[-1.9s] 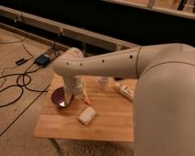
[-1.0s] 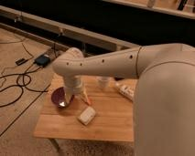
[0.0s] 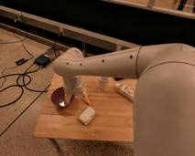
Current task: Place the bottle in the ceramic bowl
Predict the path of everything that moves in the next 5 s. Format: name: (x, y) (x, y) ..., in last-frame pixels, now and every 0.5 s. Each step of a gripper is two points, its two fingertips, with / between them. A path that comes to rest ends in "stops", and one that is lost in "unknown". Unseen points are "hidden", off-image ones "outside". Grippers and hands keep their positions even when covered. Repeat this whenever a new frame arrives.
robot's right gripper: (68, 103)/(87, 101) (68, 103)/(87, 101) (68, 103)/(87, 101) (73, 102)/(92, 99) (93, 99)/(108, 93) (104, 95)/(116, 89) (113, 93)/(124, 85) (116, 93)/(127, 86) (120, 94)/(131, 87) (124, 94)/(128, 91) (127, 91)/(128, 91)

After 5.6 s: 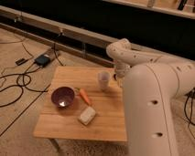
white-labelled drink bottle: (128, 86) (119, 83) (105, 89) (95, 91) (87, 92) (75, 90) (64, 90) (57, 91) (59, 92) (61, 93) (62, 94)
robot's right gripper: (123, 85)/(124, 85) (116, 83)/(117, 82) (100, 86)/(101, 85) (90, 88)/(91, 87) (82, 88)/(83, 88) (72, 88)/(73, 88) (60, 89)/(61, 88) (51, 90)/(52, 90) (51, 92)/(53, 90) (51, 97)/(59, 87) (51, 100)/(61, 86)

